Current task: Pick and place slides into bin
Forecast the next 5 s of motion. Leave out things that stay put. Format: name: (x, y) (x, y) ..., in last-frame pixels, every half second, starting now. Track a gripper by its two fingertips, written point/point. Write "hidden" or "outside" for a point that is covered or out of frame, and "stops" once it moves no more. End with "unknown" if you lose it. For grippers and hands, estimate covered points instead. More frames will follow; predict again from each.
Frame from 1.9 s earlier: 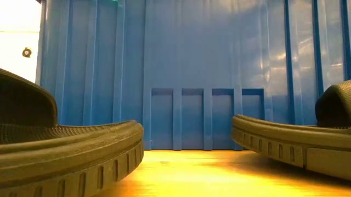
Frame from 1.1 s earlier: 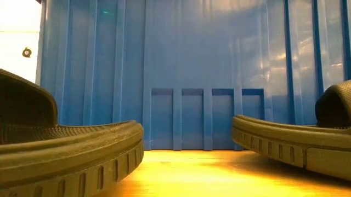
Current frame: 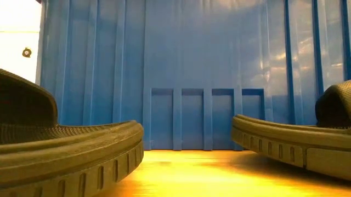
black slide sandal: (52, 143) (52, 143) (52, 143) (52, 143) (52, 143) (52, 143) (52, 143) (54, 145) (61, 144) (69, 140) (69, 140)
gripper: outside outside outside (7, 13)/(3, 16) outside outside outside outside outside outside (37, 45)/(35, 53)

